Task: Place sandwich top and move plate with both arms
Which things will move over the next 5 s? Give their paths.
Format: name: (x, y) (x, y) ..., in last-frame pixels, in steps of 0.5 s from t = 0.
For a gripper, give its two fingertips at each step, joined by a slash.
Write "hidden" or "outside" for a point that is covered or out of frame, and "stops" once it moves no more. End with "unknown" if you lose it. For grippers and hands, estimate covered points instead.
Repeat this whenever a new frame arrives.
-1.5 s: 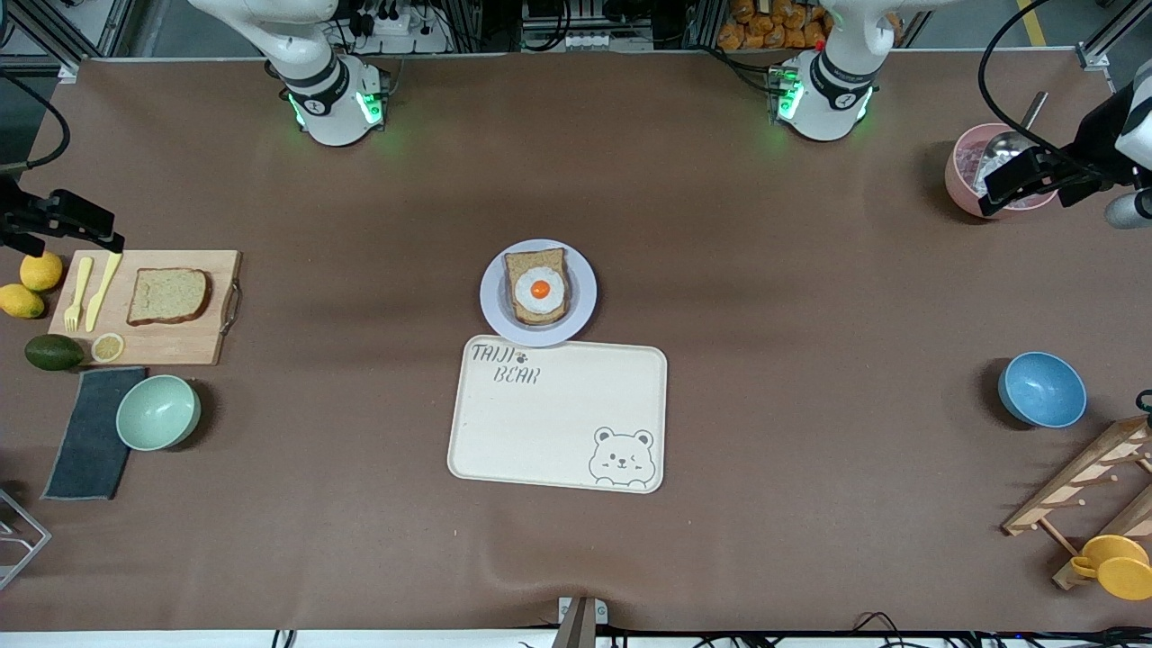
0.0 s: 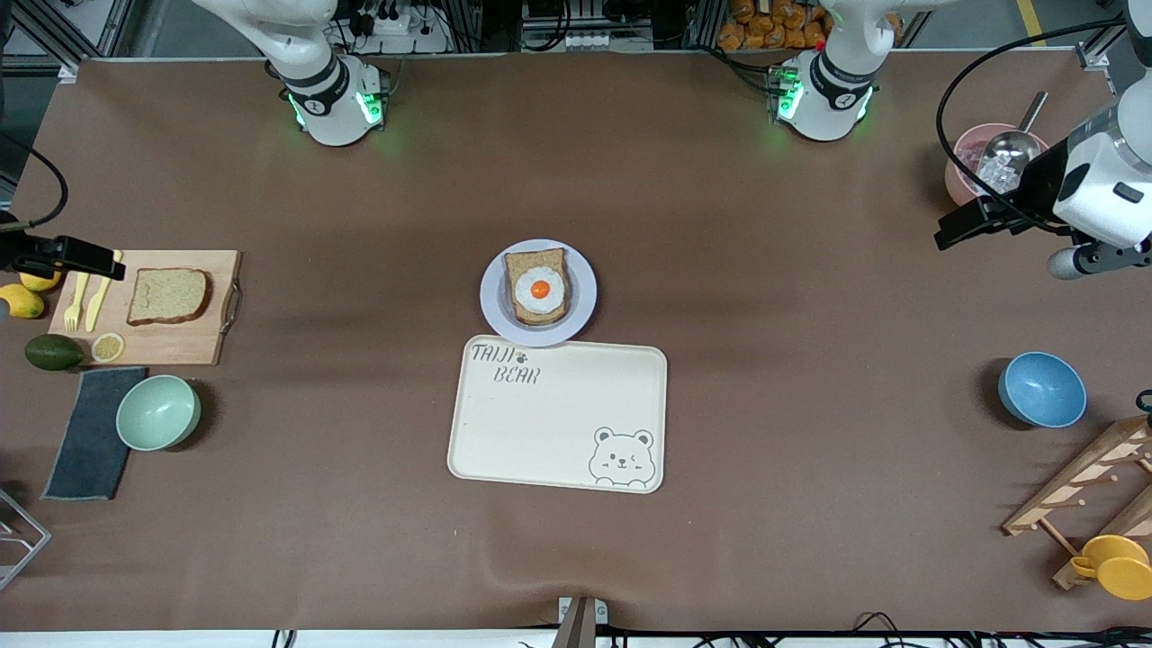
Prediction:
robot's right gripper: (56, 272)/(120, 273) (55, 281)/(110, 288) (51, 285)/(105, 294) (51, 294)/(104, 302) (45, 292)/(92, 300) (71, 299)/(111, 305) (98, 295)/(136, 299) (119, 298)/(154, 297) (134, 297)/(156, 296) (139, 297)/(153, 296) (138, 297)/(140, 297)

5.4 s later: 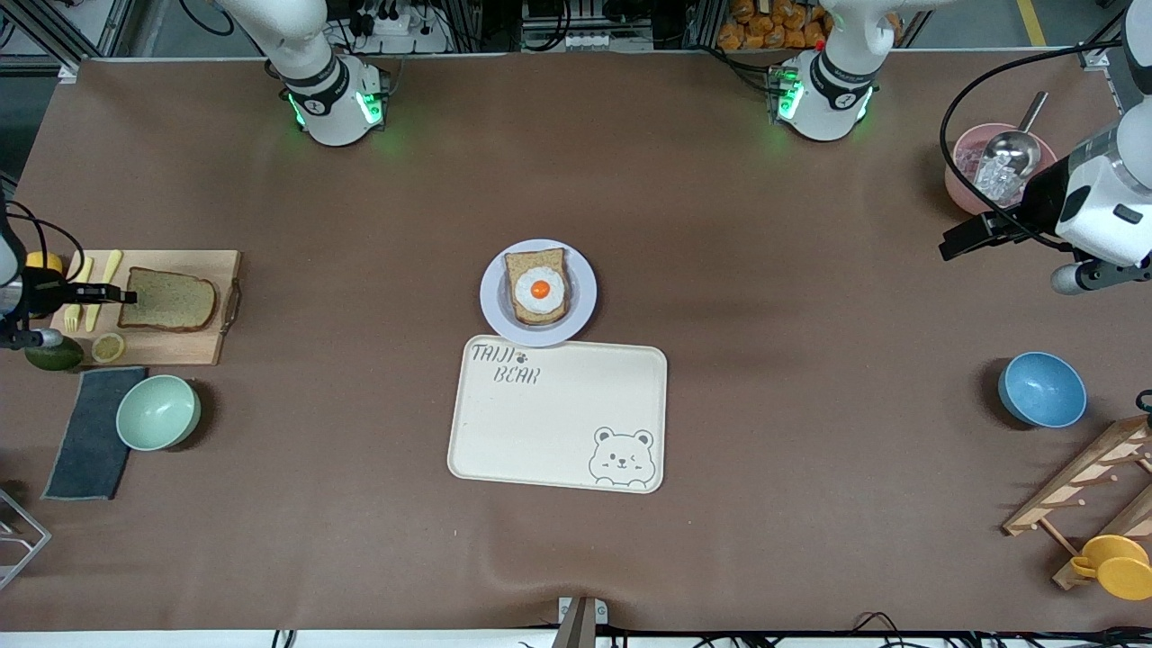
plain bread slice: (169, 299) (171, 304) (208, 314) (277, 326) (377, 310) (436, 298) (471, 297) (496, 295) (513, 293) (523, 288) (524, 286)
robot's left gripper: (945, 254)/(1009, 237) (945, 254)/(1008, 238) (945, 255)/(1008, 238) (947, 255)/(1011, 238) (950, 256)/(1013, 238) (950, 256)/(1013, 239) (933, 258)/(994, 241) (823, 288)/(866, 275) (733, 292)/(771, 283) (700, 292)/(732, 289) (635, 295)/(665, 291)
robot's right gripper: (131, 298)/(133, 298) (128, 299)/(130, 299) (167, 313)/(169, 313) (235, 327)/(237, 327) (337, 312)/(339, 312) (402, 297)/(404, 296) (438, 293)/(440, 293) (466, 291)/(468, 291) (482, 289)/(484, 289) (492, 284)/(494, 284) (488, 280)/(500, 280)

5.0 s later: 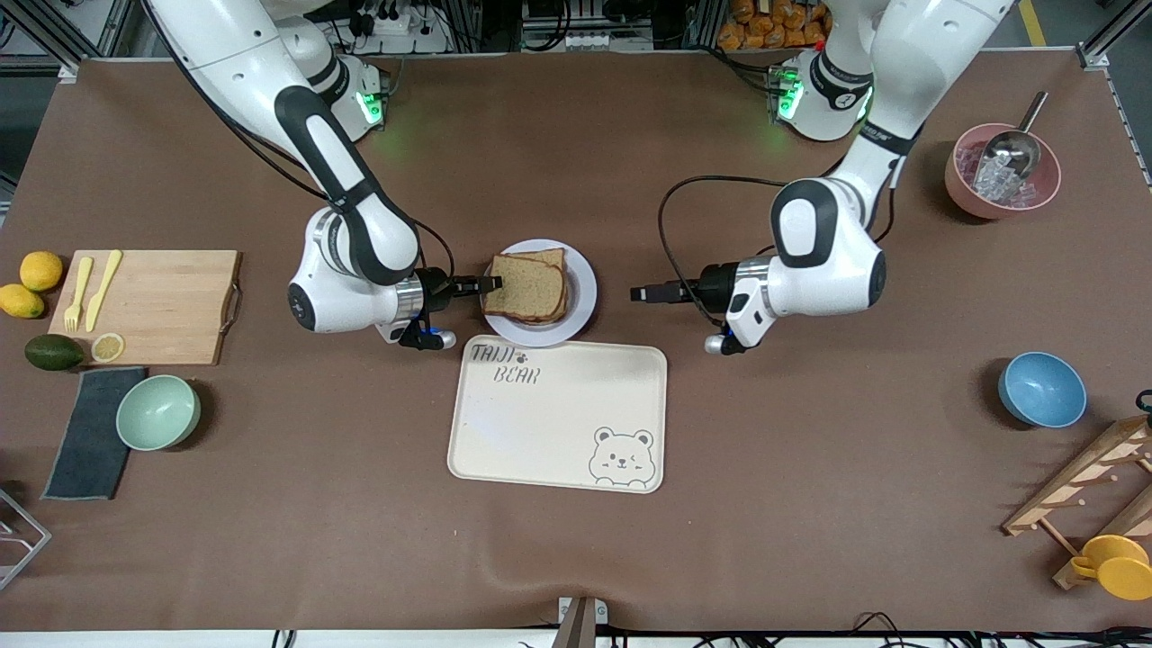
plain bread slice: (524, 286) (524, 286) (524, 286) (524, 286) (524, 286) (524, 286) (524, 286) (522, 288) (521, 296) (526, 310) (535, 327)
lavender plate: (538, 292) (538, 292) (538, 292) (538, 292) (538, 292) (538, 292) (538, 292) (538, 292) (537, 299) (542, 313) (551, 329)
toast with fried egg: (538, 286) (538, 286) (538, 286) (538, 286) (538, 286) (538, 286) (538, 286) (538, 286) (537, 293) (542, 306) (550, 321)
robot's left gripper: (631, 295)/(661, 291) (615, 293)/(638, 292) (608, 288)/(627, 292) (596, 285)/(611, 290) (586, 284)/(599, 288) (581, 285)/(592, 289) (577, 285)/(583, 288) (577, 289)/(578, 290) (577, 296)/(578, 297) (566, 295)/(567, 296) (569, 304)/(570, 305)
robot's right gripper: (487, 280)/(501, 280) (462, 286)/(493, 286) (410, 306)/(443, 306) (345, 331)/(381, 331) (216, 333)/(261, 334) (110, 292)/(168, 294) (28, 248)/(97, 255) (23, 227)/(88, 233) (19, 226)/(85, 233) (13, 224)/(84, 232) (0, 212)/(73, 221)

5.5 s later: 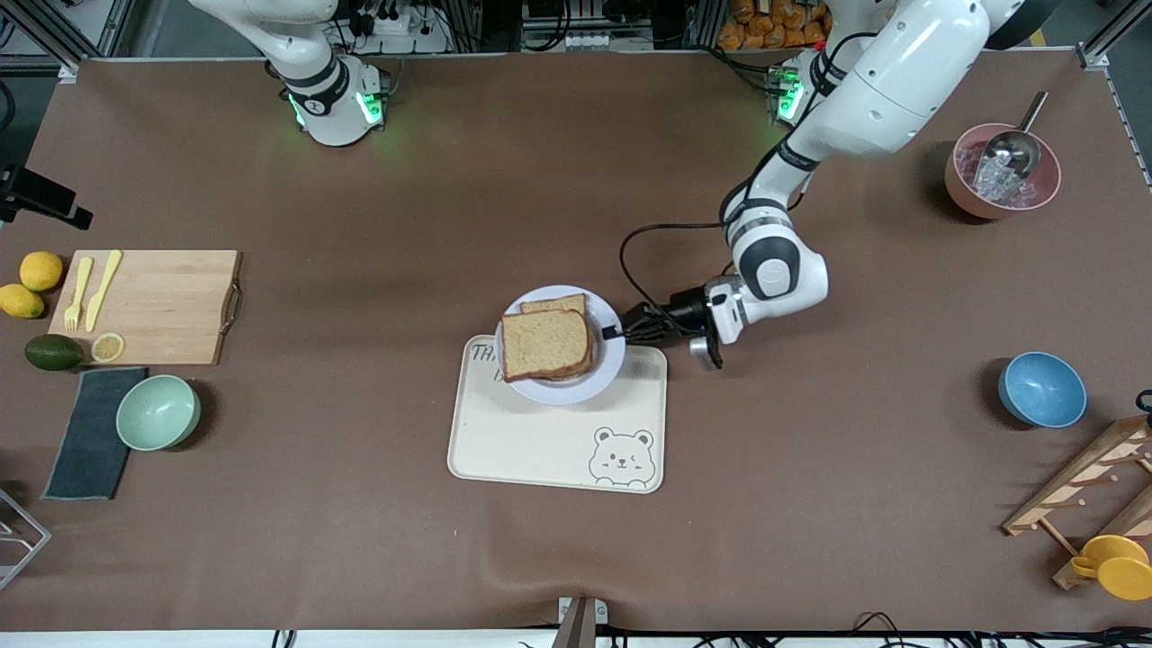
plain bread slice: (544, 344) (575, 371) (572, 397) (564, 406) (551, 403) stops
lavender plate: (560, 344) (592, 370) (590, 395) (580, 403) (567, 401) stops
toast with fried egg: (558, 337) (588, 363) (585, 386) (577, 394) (563, 393) stops
robot's left gripper: (603, 336)/(605, 337) (636, 362)/(638, 363) (633, 385)/(634, 385) (623, 394)/(624, 394) (607, 392)/(608, 392) (599, 394)/(602, 394) (605, 405)/(620, 405) (620, 397)/(637, 397) (713, 373)/(737, 375) (829, 333)/(869, 337) (945, 276)/(1014, 272)

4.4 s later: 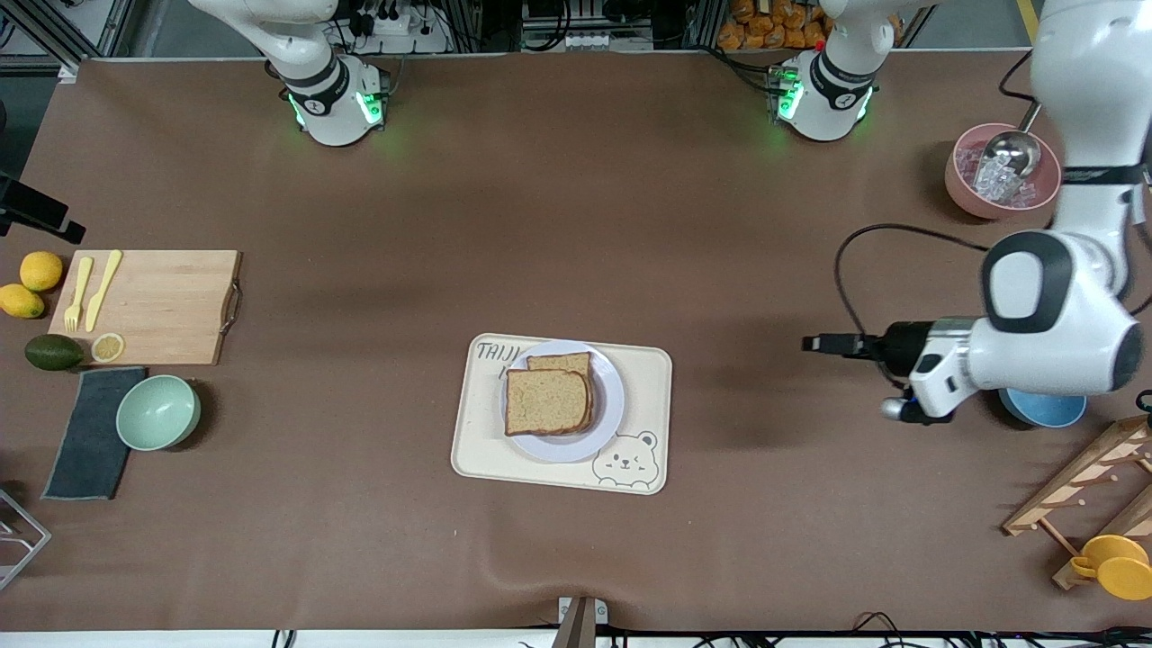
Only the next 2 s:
robot's left gripper: (803, 344)/(839, 348) (913, 291)/(974, 290) (998, 256)/(1081, 252) (993, 237)/(1078, 233) (988, 236)/(1071, 230)
robot's right gripper: (11, 229)/(79, 236) (10, 229)/(79, 237) (5, 228)/(73, 236) (24, 230)/(97, 236) (30, 230)/(106, 235)

